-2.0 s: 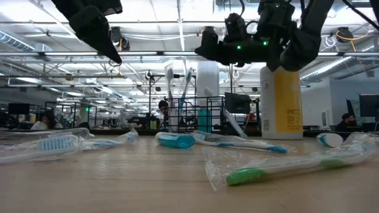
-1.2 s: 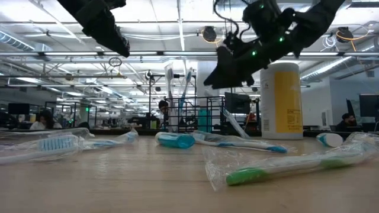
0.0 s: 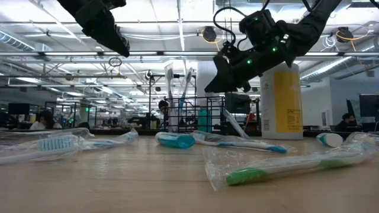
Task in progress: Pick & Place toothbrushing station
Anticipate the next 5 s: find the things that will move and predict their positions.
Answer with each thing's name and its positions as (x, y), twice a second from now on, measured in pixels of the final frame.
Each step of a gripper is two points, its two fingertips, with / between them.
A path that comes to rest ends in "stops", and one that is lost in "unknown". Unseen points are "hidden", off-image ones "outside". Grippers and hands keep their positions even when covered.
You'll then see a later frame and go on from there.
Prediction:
wrapped white and light blue toothbrush: (228, 115) (222, 107) (216, 97) (212, 88) (209, 80) (210, 78) (213, 78) (216, 79) (217, 87) (218, 96) (216, 97)
robot's right gripper: (206, 91)/(208, 92) (203, 79)/(203, 79) (203, 68)/(203, 68) (201, 61)/(201, 61) (201, 54)/(201, 54) (202, 52)/(202, 52) (207, 51)/(207, 51) (213, 51)/(213, 51) (213, 57)/(213, 57) (214, 64)/(214, 64) (210, 60)/(216, 60)

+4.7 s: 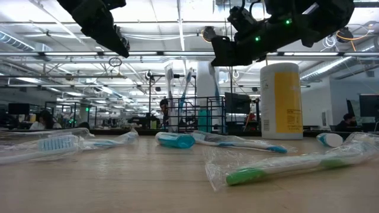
wrapped blue and white toothbrush: (240, 143) (240, 143) (240, 143) (240, 143) (241, 143) (243, 143) (245, 144) (237, 131) (214, 79) (196, 52) (204, 65)
robot's left gripper: (130, 57)/(129, 55) (130, 57)/(129, 55) (132, 55)/(131, 53) (135, 52)/(134, 49) (141, 44)/(139, 39) stops
robot's right gripper: (213, 65)/(215, 65) (208, 53)/(216, 53) (212, 0)/(218, 8) (223, 68)/(229, 76) (195, 116)/(203, 121) (197, 123)/(206, 125) (208, 139)/(214, 141) (203, 130)/(203, 130) (200, 45)/(200, 45) (192, 26)/(192, 26) (207, 38)/(207, 38)

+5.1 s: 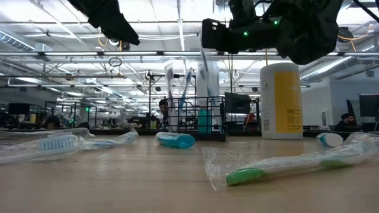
wrapped blue and white toothbrush: (206, 67) (209, 72) (212, 77) (213, 77) (212, 71) (212, 74) (211, 82) (210, 87) (210, 91) (210, 92) (211, 94)
robot's left gripper: (140, 44)/(138, 39) (140, 44)/(138, 39) (140, 44)/(138, 39) (140, 44)/(138, 39) (140, 44)/(138, 39) (140, 44)/(138, 39) (140, 44)/(138, 39) (140, 44)/(138, 39) (140, 44)/(138, 39) (139, 45)/(139, 38) (123, 83)/(126, 77)
robot's right gripper: (208, 42)/(208, 42) (213, 53)/(213, 53) (215, 56)/(215, 56) (214, 55)/(214, 55) (210, 48)/(210, 48) (214, 54)/(214, 54) (212, 63)/(212, 63) (211, 66)/(211, 66) (212, 65)/(218, 64) (220, 39)/(230, 36) (219, 26)/(227, 27)

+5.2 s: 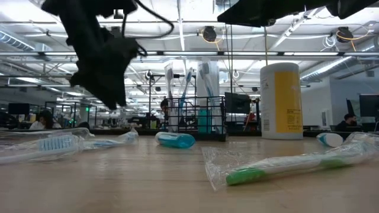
wrapped blue and white toothbrush: (103, 143) (102, 142) (102, 127) (122, 91) (161, 54) (178, 47) (170, 38) (177, 63) (176, 71) (176, 75) (175, 79)
robot's left gripper: (116, 111)/(124, 107) (114, 143)/(125, 142) (122, 139)/(122, 139) (158, 49)/(158, 49) (172, 16)/(172, 16) (182, 32)/(183, 32) (168, 21)/(168, 21) (179, 44)/(179, 44) (180, 49)/(180, 49) (179, 52)/(179, 52) (177, 60)/(177, 60)

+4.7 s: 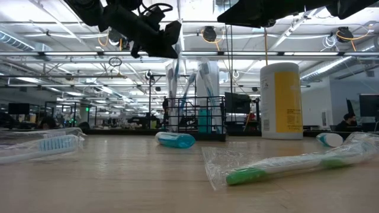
wrapped blue and white toothbrush: (175, 77) (175, 81) (175, 85) (175, 88) (175, 90) (175, 93) stops
robot's left gripper: (178, 56)/(178, 56) (177, 64)/(177, 64) (178, 69)/(178, 69) (174, 74)/(175, 74) (176, 73)/(177, 72) (170, 85)/(170, 85) (171, 82)/(174, 81) (166, 58)/(172, 55) (131, 61)/(134, 57) (56, 112)/(56, 109) (76, 121)/(76, 118)

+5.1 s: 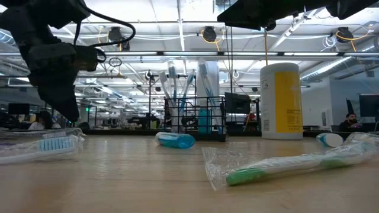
wrapped grey toothbrush: (38, 136) (38, 136) (38, 136) (37, 138) (76, 80) (115, 22) (128, 16) (141, 9) (149, 7) stops
robot's left gripper: (77, 121)/(78, 118) (74, 127)/(76, 123) (48, 139)/(46, 136) (42, 149)/(40, 149) (63, 136)/(63, 136) (135, 5)/(135, 4) outside outside outside outside outside
robot's right gripper: (218, 19)/(226, 23) (218, 19)/(226, 23) (218, 19)/(226, 23) (218, 18)/(226, 23) (218, 18)/(226, 23) (213, 12)/(219, 19) (177, 26)/(179, 29) (144, 24)/(144, 24) stops

